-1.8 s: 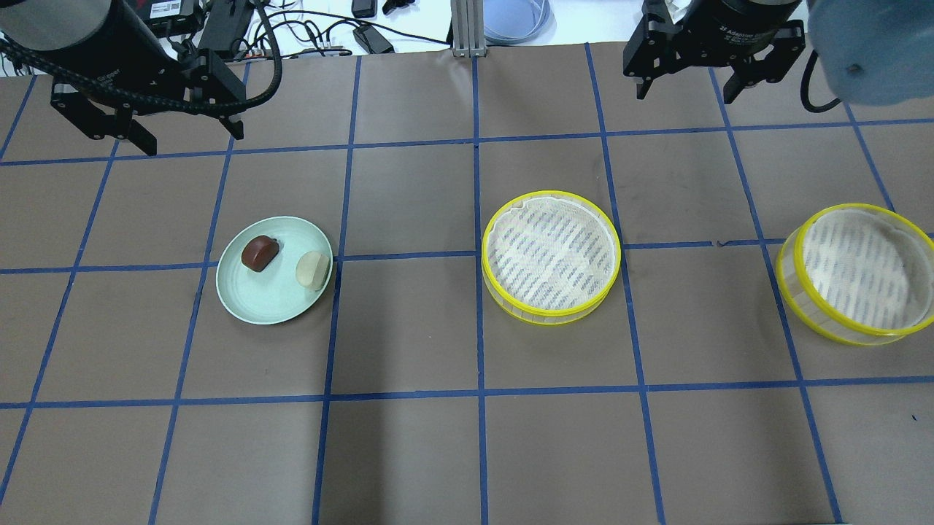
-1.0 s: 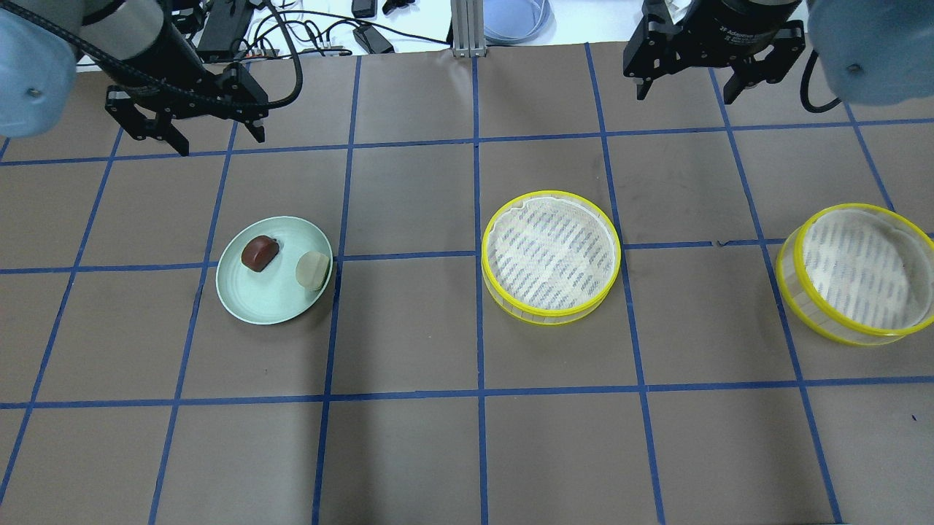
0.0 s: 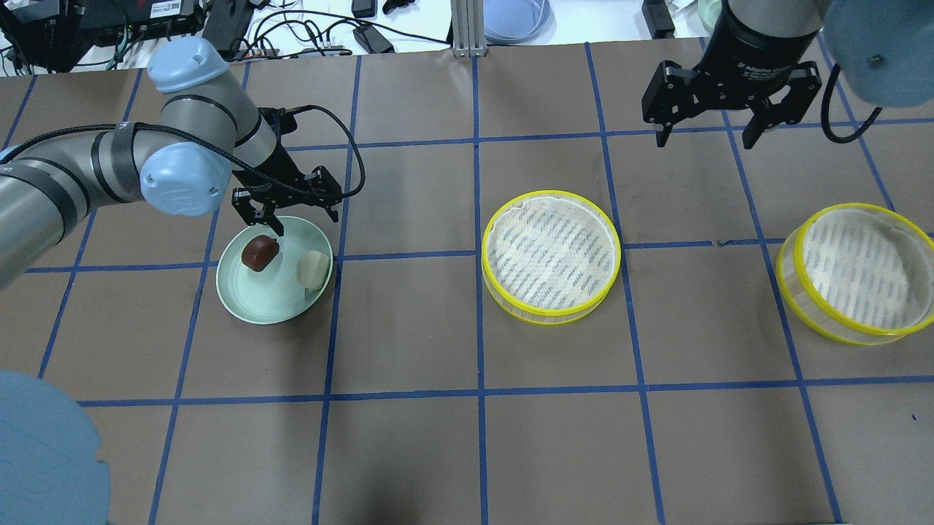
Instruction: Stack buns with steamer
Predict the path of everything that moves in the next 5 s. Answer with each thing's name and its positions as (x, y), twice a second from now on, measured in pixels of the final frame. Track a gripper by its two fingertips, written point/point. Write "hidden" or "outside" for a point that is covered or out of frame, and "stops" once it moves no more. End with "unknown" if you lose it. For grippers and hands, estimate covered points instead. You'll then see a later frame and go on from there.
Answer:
white bun: (311, 268) (311, 268) (312, 268) (317, 267) (316, 261) (309, 218) (395, 187) (468, 197) (505, 224) (522, 234) (517, 225)
yellow-rimmed steamer tray: (858, 274) (858, 274) (858, 274) (858, 274) (858, 274) (858, 274) (864, 276) (853, 257) (830, 224) (789, 197) (691, 195)
robot's left gripper: (284, 232)/(334, 219) (296, 247)/(344, 233) (291, 263)/(339, 252) (300, 262)/(334, 254) (315, 255)/(318, 255) (299, 209)/(302, 209) (379, 171)/(381, 170) (495, 182)/(498, 180) (525, 211)/(528, 209) (509, 237)/(539, 217) (494, 233)/(544, 199)
robot's right gripper: (662, 141)/(741, 144) (805, 172)/(885, 165) (914, 206)/outside (933, 254)/outside (916, 269)/outside (916, 269)/outside (932, 267)/outside outside outside (863, 179)/(870, 178) (769, 182)/(775, 181)

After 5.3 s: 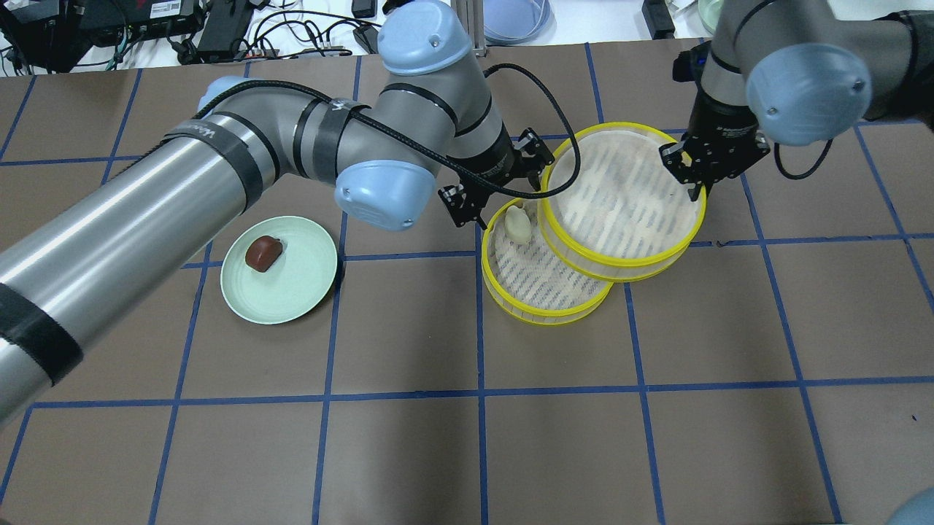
brown bun: (263, 254) (263, 254) (263, 254) (263, 254) (263, 254) (263, 254) (263, 254) (263, 254) (263, 253) (266, 248) (283, 215)
yellow-rimmed steamer tray: (622, 201) (596, 213) (571, 225) (553, 235) stops
robot's left gripper: (485, 223)/(535, 189) (415, 188)/(468, 153) (299, 178)/(355, 150) (210, 223)/(265, 205) (205, 227)/(256, 212) (208, 227)/(258, 213) (209, 228)/(259, 215) (224, 250)/(271, 237) (234, 250)/(275, 239) (258, 242)/(268, 240) (278, 208)/(281, 208)
robot's right gripper: (697, 195)/(703, 194) (646, 208)/(652, 208) (620, 219)/(626, 218) (615, 228)/(620, 227) (620, 231)/(625, 230) (620, 226)/(625, 225) (609, 209)/(644, 203) (622, 138)/(697, 130) (657, 120)/(742, 119) (669, 114)/(755, 114) (668, 107)/(754, 108)

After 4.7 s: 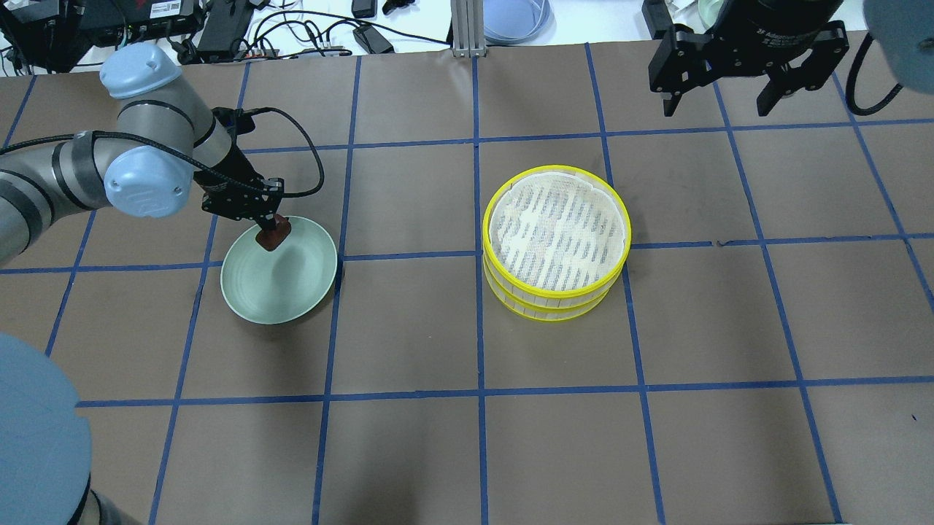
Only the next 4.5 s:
brown bun: (273, 232) (304, 202) (393, 182) (463, 206) (530, 228) (573, 230) (603, 229) (597, 229) stops
robot's left gripper: (268, 227)/(271, 227) (295, 190)/(298, 189) (393, 173)/(396, 172) (493, 188)/(496, 186) (508, 206)/(520, 198) (481, 202)/(533, 170) (341, 148)/(402, 126) (212, 149)/(286, 136) (178, 154)/(257, 141) (180, 154)/(259, 140)

